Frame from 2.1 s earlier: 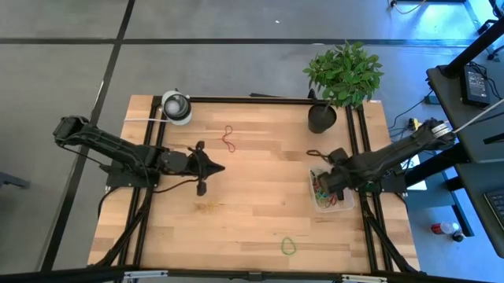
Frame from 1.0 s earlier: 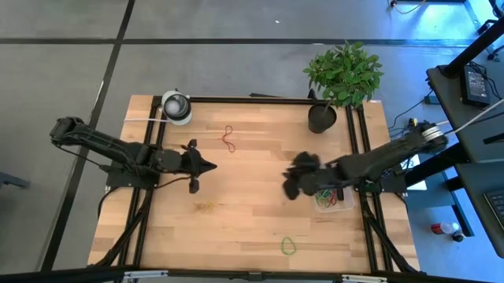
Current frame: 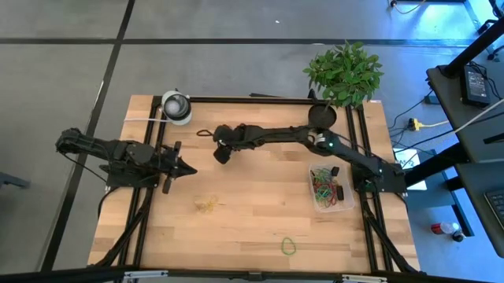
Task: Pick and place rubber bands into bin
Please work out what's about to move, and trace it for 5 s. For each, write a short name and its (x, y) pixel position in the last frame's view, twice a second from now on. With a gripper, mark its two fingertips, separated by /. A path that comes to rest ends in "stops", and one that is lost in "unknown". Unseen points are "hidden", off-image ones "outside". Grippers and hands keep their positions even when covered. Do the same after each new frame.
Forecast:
robot's left gripper: (198, 172)/(198, 172) (196, 168)/(196, 168) (207, 170)/(207, 170) (225, 174)/(225, 174) (235, 176)/(235, 177) (234, 182)/(234, 182) (209, 193)/(210, 198) (204, 198)/(205, 203) (224, 199)/(224, 199) (273, 172)/(273, 172) (324, 172)/(324, 172)
robot's right gripper: (222, 148)/(231, 139) (234, 155)/(234, 155) (256, 168)/(256, 168) (308, 177)/(308, 177) (335, 186)/(335, 186) (334, 190)/(337, 186) (333, 188)/(339, 181) (332, 187)/(338, 180) (332, 187)/(338, 180) (332, 181)/(337, 174) (337, 158)/(339, 149)

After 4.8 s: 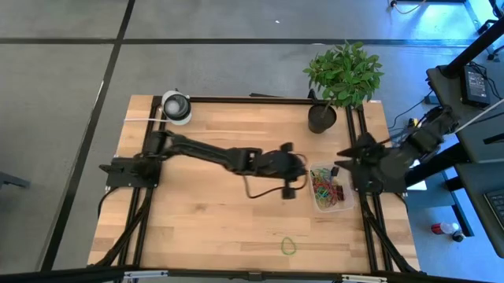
robot's left gripper: (306, 172)/(306, 172) (335, 176)/(335, 177) (319, 167)/(319, 176) (288, 163)/(288, 164) (235, 163)/(235, 163) (212, 158)/(212, 158) (200, 160)/(200, 160) stops
robot's right gripper: (334, 164)/(337, 156) (337, 158)/(339, 149) (336, 160)/(338, 150) (334, 161)/(337, 152) (327, 167)/(331, 158) (324, 170)/(328, 160) (324, 169)/(328, 161) (324, 169)/(328, 161) (323, 171)/(327, 161) (313, 182)/(315, 170) (295, 210)/(295, 198)

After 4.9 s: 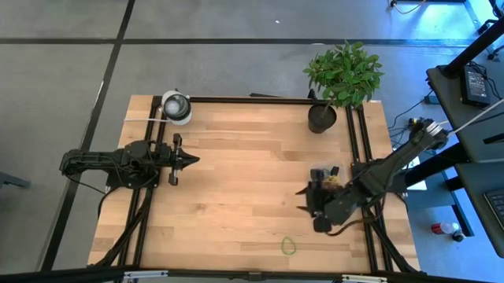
green rubber band: (288, 246) (288, 246) hidden hidden hidden hidden hidden (324, 193) stops
robot's right gripper: (298, 206)/(297, 194) (289, 227)/(289, 218) (294, 239)/(294, 231) (290, 243)/(290, 235) (290, 239)/(290, 238) (296, 208)/(296, 208) (329, 185)/(329, 185) (335, 187)/(336, 183) (332, 188)/(334, 178) (318, 174)/(318, 173) (324, 172)/(324, 172)

